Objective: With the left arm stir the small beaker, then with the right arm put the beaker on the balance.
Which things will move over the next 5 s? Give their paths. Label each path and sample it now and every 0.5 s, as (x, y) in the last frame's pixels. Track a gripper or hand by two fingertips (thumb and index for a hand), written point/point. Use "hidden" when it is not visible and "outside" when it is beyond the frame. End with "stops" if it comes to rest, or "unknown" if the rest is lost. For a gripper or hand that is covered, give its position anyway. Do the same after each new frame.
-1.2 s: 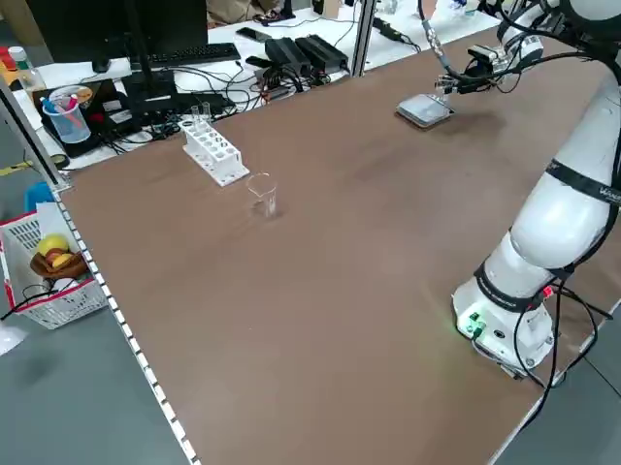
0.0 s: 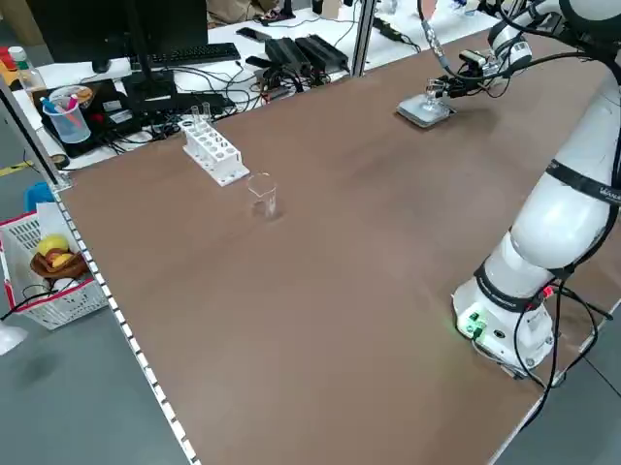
robot gripper: (427, 85)/(435, 94) (426, 83)/(437, 94) (427, 80)/(439, 92) (430, 76)/(442, 87) (433, 71)/(445, 82) (438, 60)/(450, 71) (445, 44)/(457, 55) (453, 35)/(463, 42) (460, 26)/(469, 31) (467, 19)/(476, 25) (473, 12)/(484, 18)

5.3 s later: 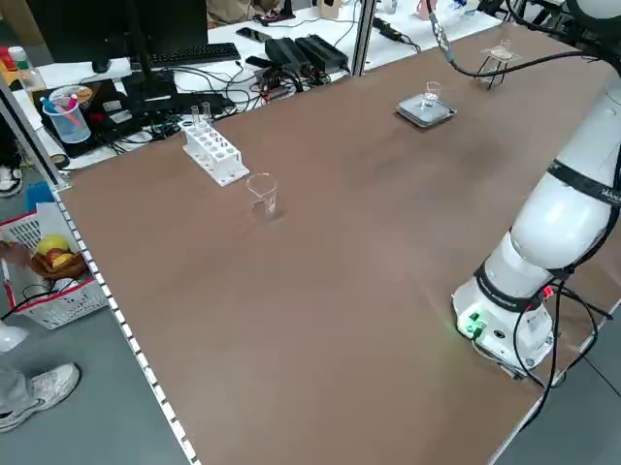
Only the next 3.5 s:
brown wicker bowl of fruit: (57, 260) (43, 243) (33, 235) (42, 252) (49, 247) (56, 258) stops
human hand: (28, 250)/(33, 261) (46, 247)/(54, 256) (57, 248)/(68, 256) (43, 260)/(53, 270) (35, 249)/(44, 260) (56, 272)/(62, 279) (67, 273)/(74, 281) (73, 271)/(80, 279)

